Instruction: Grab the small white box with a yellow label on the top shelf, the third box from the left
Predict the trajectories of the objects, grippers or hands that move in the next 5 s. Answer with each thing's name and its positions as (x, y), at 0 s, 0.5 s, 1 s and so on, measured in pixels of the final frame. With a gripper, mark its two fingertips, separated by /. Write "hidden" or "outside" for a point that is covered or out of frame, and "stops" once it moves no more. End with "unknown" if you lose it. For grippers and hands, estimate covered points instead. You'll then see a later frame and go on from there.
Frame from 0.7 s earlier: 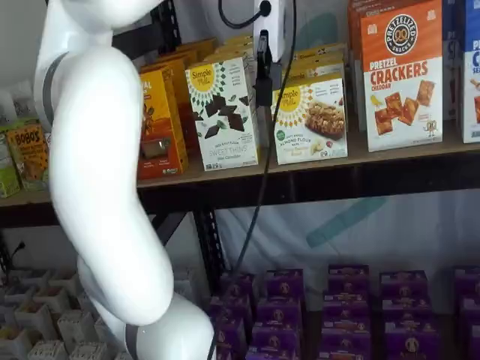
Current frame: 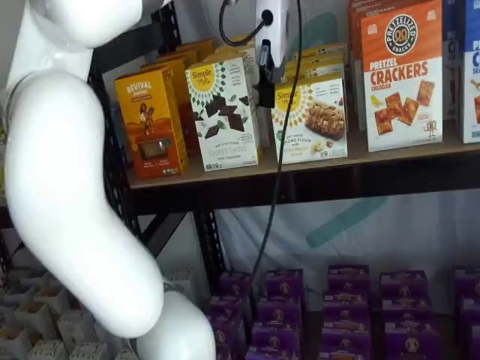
gripper: (267, 105)/(276, 77) (277, 102)/(285, 74) (287, 106)/(293, 83) (289, 110)/(295, 92) (289, 114)/(295, 97) (289, 113)/(294, 97) stops

